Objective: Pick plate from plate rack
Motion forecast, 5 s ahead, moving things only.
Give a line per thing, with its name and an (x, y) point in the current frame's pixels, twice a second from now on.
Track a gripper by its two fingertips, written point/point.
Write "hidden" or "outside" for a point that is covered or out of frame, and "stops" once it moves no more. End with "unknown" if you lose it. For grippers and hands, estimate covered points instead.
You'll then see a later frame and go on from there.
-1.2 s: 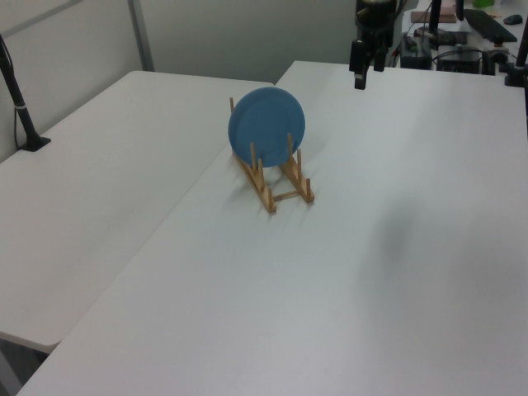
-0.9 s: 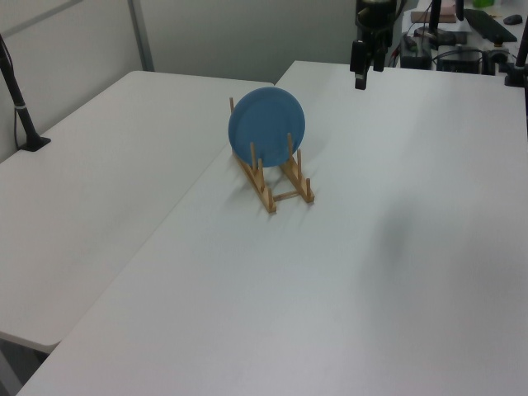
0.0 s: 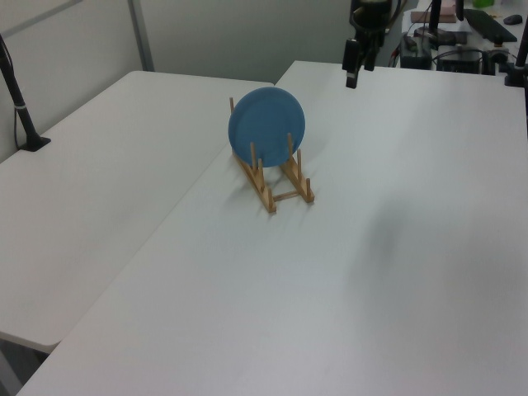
blue plate: (266, 127) (266, 127) (266, 127) (265, 125) (262, 108) (267, 81) (306, 101) (353, 133) (382, 161) (391, 176) (392, 177)
gripper: (368, 70)/(351, 86) (323, 74)/(308, 91) (298, 93)/(292, 102) (293, 95)/(288, 103) (289, 92)/(288, 93) (296, 53)/(295, 54) (327, 82)/(326, 83) (365, 104)/(365, 105) (381, 138)/(382, 139) (382, 142)/(384, 147) (362, 106)/(357, 127)

